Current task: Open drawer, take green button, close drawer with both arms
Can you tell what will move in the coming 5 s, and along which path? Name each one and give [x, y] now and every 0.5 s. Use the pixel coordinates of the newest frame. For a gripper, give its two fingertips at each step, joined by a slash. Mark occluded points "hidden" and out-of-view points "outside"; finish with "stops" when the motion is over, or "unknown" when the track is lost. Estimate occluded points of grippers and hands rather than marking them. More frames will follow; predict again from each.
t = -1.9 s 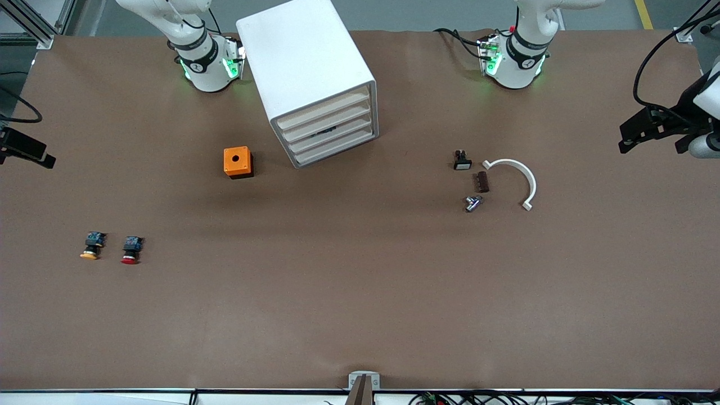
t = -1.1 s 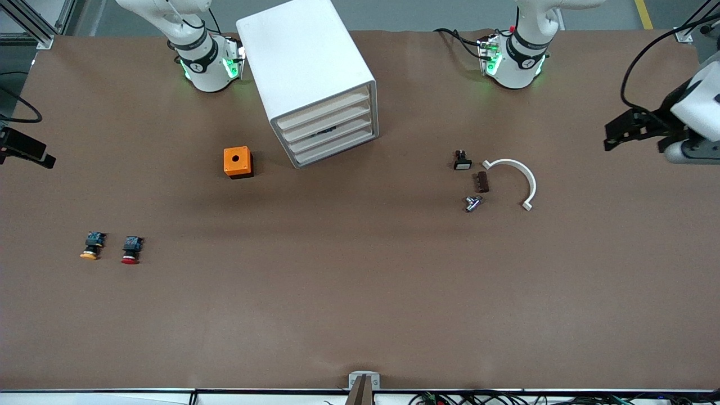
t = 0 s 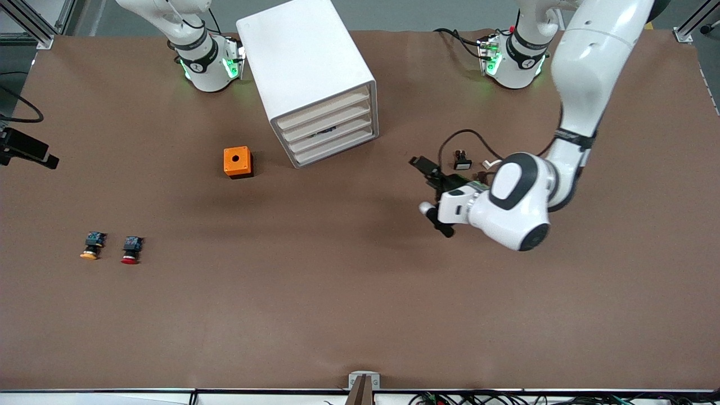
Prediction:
white drawer: [312, 99] [312, 99] [312, 99] [312, 99] [312, 99] [314, 103] [318, 112] [323, 121] [329, 133] [333, 144] [334, 145]
green push button: [323, 129] [323, 129] [323, 129] [323, 129] [323, 129] [325, 132] [329, 140] [333, 147] [339, 158] [344, 167] [344, 169]
robot's left gripper: [411, 161]/[427, 179] [348, 145]/[361, 161] [336, 138]/[345, 153] [342, 136]/[348, 149] [337, 129]/[342, 140] [336, 129]/[338, 133] [337, 130]/[338, 133] [345, 147]/[346, 149] [355, 161]/[356, 163] [361, 171]/[362, 174] [373, 180]/[380, 192]
robot's right gripper: [10, 161]/[55, 164] [55, 164]/[96, 172] [120, 160]/[155, 180] [165, 155]/[193, 183] [181, 153]/[207, 183] [184, 154]/[211, 183] [190, 157]/[217, 186] [211, 157]/[237, 186] [268, 151]/[290, 181] [317, 152]/[335, 182] [324, 163]/[339, 191]

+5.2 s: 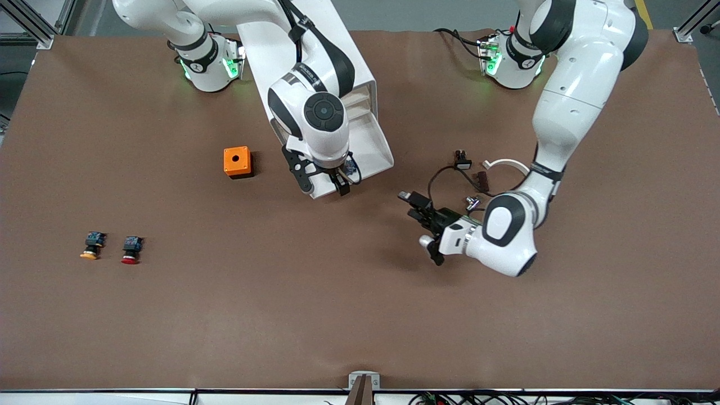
white drawer: [334, 146] [334, 146] [334, 146] [332, 142] [332, 143] [332, 143] [332, 143] [332, 143] [324, 127] [316, 110] [315, 106]
green push button: [344, 170] [343, 172] [343, 172] [341, 173] [340, 176] [298, 180] [223, 185] [148, 189] [142, 213] [139, 237] [147, 239]
robot's left gripper: [398, 194]/[407, 210] [434, 212]/[447, 229] [442, 215]/[467, 227] [428, 220]/[459, 222] [411, 222]/[442, 214] [408, 224]/[439, 215] [380, 220]/[409, 208] [355, 207]/[382, 194] [334, 192]/[360, 178] [313, 165]/[339, 153] [305, 152]/[331, 141]
robot's right gripper: [324, 161]/[339, 188] [331, 157]/[345, 184] [337, 159]/[350, 183] [341, 166]/[348, 178] [340, 166]/[347, 179] [335, 169]/[341, 180] [277, 166]/[285, 179] [142, 188]/[156, 197] [107, 220]/[122, 225] [133, 237]/[146, 241] [147, 240]/[159, 242]

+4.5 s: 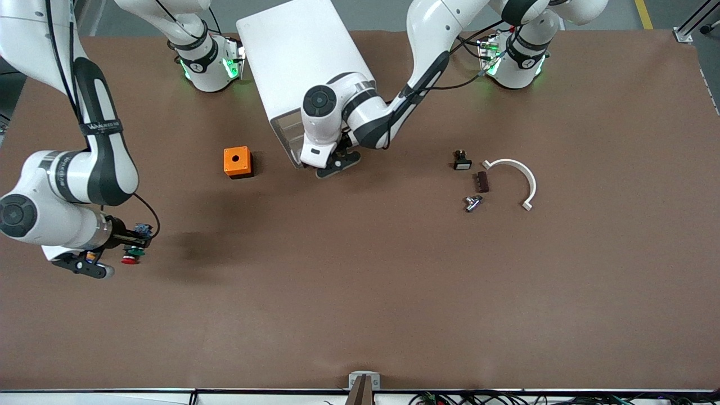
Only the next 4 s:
green push button: [138, 239] [147, 239] [156, 240] [164, 241] stops
robot's left gripper: [312, 163]/[338, 151] [305, 152]/[331, 141] [324, 183]/[353, 176] [394, 237]/[426, 237] [478, 245]/[514, 251] [571, 208]/[617, 215] [603, 153]/[654, 152] [608, 144]/[659, 142] [606, 140]/[657, 138]
robot's right gripper: [134, 237]/[146, 241] [147, 240]/[160, 242] [155, 238]/[167, 241] [155, 239]/[169, 242] [135, 234]/[165, 240] [83, 189]/[119, 197] [18, 150]/[61, 159] outside/[40, 150] outside/[44, 152]

